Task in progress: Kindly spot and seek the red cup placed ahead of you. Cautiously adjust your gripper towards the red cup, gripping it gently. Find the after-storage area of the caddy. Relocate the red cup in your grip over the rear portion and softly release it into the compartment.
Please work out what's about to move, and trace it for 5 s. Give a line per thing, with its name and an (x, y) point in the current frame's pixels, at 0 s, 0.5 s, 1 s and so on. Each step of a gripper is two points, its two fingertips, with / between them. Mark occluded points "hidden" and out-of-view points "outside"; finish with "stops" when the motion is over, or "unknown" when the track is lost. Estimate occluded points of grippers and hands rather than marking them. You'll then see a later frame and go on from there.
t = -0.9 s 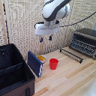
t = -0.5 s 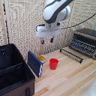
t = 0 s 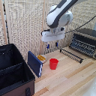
red cup: (54, 64) (54, 64) (54, 64) (54, 64) (54, 64) (53, 63) (53, 61) (51, 55) (48, 46) (43, 37) (34, 31)
gripper: (57, 46)/(49, 47) (60, 51)/(52, 53) (65, 55)/(57, 57) (64, 60)/(56, 62) (63, 63)/(55, 65) (61, 63)/(55, 64) (57, 60)/(56, 60) (56, 53)/(56, 53) (52, 45)/(52, 45) (48, 34)/(48, 34) (38, 29)/(38, 29)

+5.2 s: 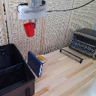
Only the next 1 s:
red cup: (30, 30) (19, 37) (8, 45)
gripper: (33, 28)/(33, 28) (20, 30)/(20, 30) (8, 39)/(8, 39)

